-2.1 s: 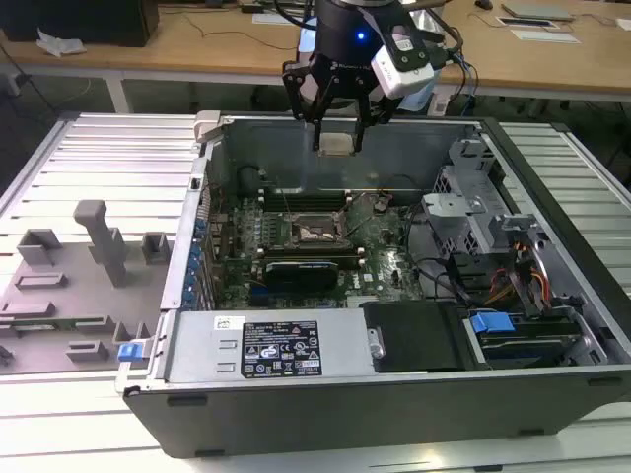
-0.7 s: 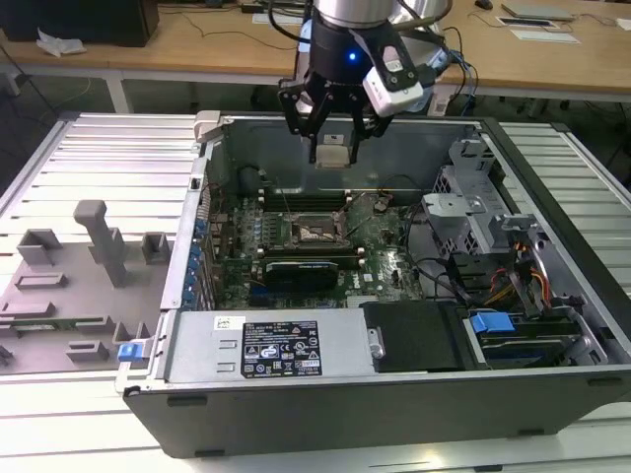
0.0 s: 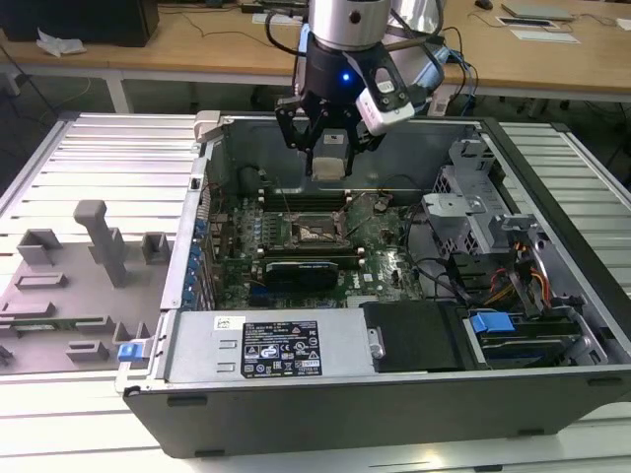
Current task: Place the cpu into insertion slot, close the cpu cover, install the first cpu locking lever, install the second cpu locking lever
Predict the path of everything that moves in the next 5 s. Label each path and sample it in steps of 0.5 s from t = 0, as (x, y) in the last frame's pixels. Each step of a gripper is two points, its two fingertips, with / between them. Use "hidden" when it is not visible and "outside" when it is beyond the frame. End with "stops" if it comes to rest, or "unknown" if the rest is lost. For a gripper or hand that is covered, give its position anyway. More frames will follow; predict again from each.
silver CPU chip: (328, 169) (326, 176) (325, 182) (325, 187) (326, 189) (326, 190) (326, 191) stops
gripper: (344, 173)/(311, 172) (342, 179)/(310, 178) (340, 186)/(308, 185) (341, 192)/(310, 188) (342, 194)/(311, 189) (342, 196)/(312, 189) (343, 197)/(314, 188) (343, 199)/(315, 188) (344, 201)/(317, 188) stops

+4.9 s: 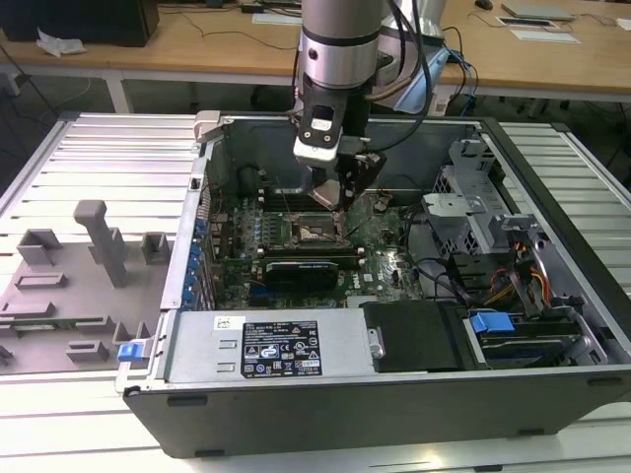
silver CPU chip: (327, 195) (329, 196) (329, 199) (329, 201) (329, 204) (329, 206) (329, 209) (326, 212) (322, 216) stops
gripper: (344, 204)/(321, 188) (343, 206)/(323, 188) (342, 210)/(325, 191) (341, 214)/(327, 194) (339, 218)/(329, 197) (337, 222)/(331, 201) (334, 223)/(329, 202) (331, 224)/(326, 203) (327, 229)/(322, 208) (324, 230)/(320, 210) (322, 232)/(318, 211)

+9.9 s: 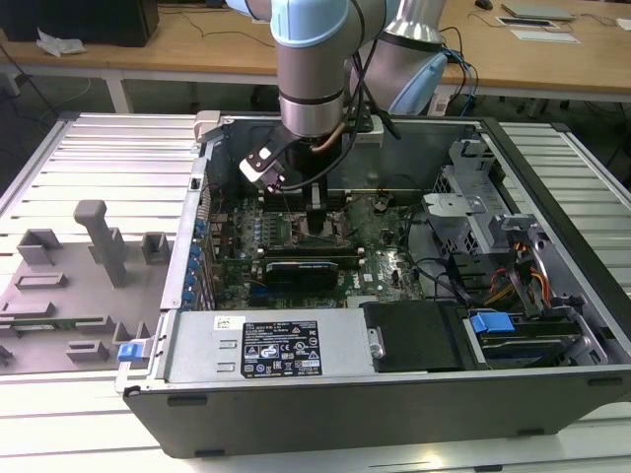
gripper: (316, 231)/(316, 219) (316, 225)/(316, 225) (320, 225)/(320, 225) (321, 222)/(321, 221) (322, 208)/(322, 208) (323, 202)/(323, 202) stops

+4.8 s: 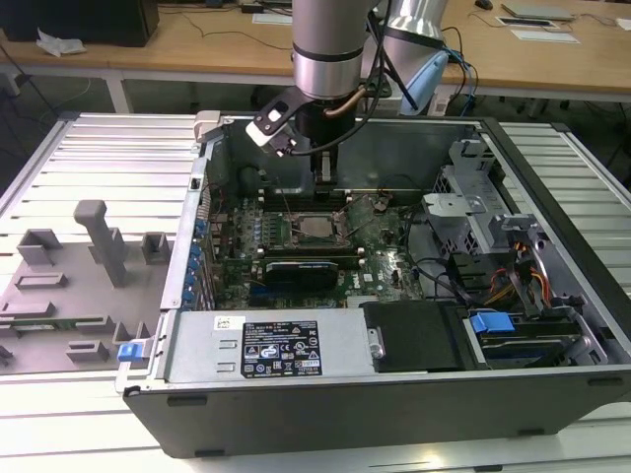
gripper: (321, 200)/(321, 200) (321, 200)/(321, 200) (323, 198)/(323, 197) (334, 198)/(334, 197) (354, 198)/(354, 198) (368, 198)/(368, 198) (380, 199)/(380, 198) (382, 203)/(382, 202) (381, 207)/(381, 207) (381, 208)/(380, 207) (373, 208)/(373, 207)

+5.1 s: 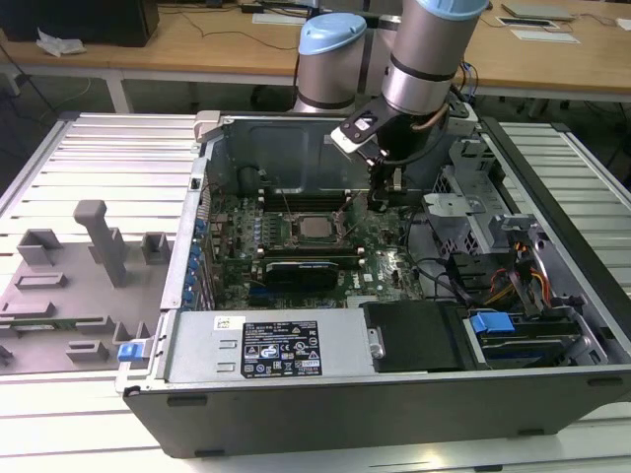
metal CPU socket cover: (353, 214) (350, 213) (348, 213) (344, 212) (341, 211) (337, 211) (334, 212) (332, 213) (329, 214) (326, 215) (323, 219)
gripper: (371, 207)/(371, 207) (369, 207)/(369, 207) (363, 207)/(363, 207) (352, 206)/(352, 206) (346, 206)/(346, 205) (342, 205)/(342, 205) (337, 206)/(337, 205) (333, 207)/(333, 207) (327, 208)/(327, 208) (323, 211)/(323, 211) (320, 215)/(320, 214)

